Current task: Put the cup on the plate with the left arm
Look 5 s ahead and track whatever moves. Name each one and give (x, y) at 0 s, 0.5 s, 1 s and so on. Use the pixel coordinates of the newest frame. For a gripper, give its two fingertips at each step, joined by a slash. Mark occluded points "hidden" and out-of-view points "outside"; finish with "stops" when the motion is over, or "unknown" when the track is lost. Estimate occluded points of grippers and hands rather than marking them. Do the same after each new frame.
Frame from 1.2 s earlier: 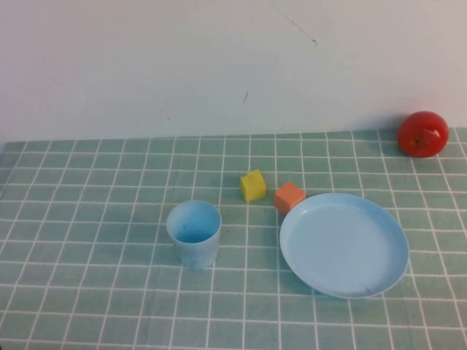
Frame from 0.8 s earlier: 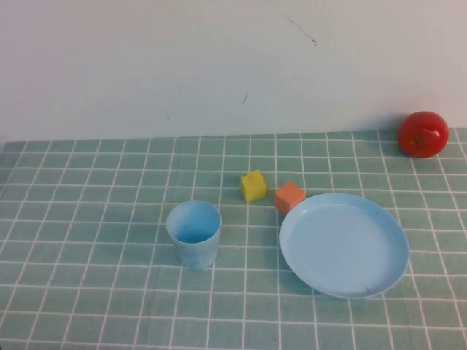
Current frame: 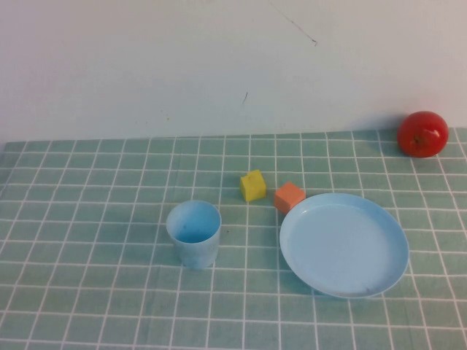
light blue cup: (194, 233) (194, 233) (194, 233) (194, 233) (194, 233) (194, 233) (219, 221) (320, 219) (346, 231) (348, 239) (348, 239)
robot's left gripper: outside outside outside outside (108, 166)/(115, 165) (151, 194)/(183, 196) (185, 207)/(187, 207) (316, 185)/(317, 185) (317, 216)/(324, 217) (329, 150)/(346, 154) outside

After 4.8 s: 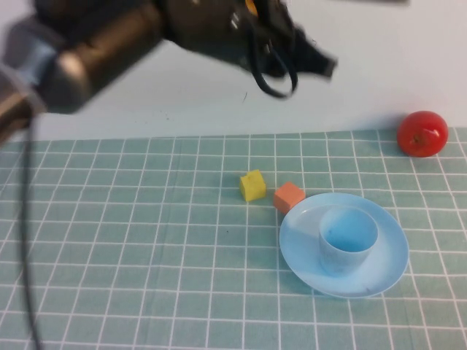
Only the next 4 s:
robot's left gripper: (307, 49)/(308, 49) outside outside (171, 105)/(171, 105) outside outside outside outside outside

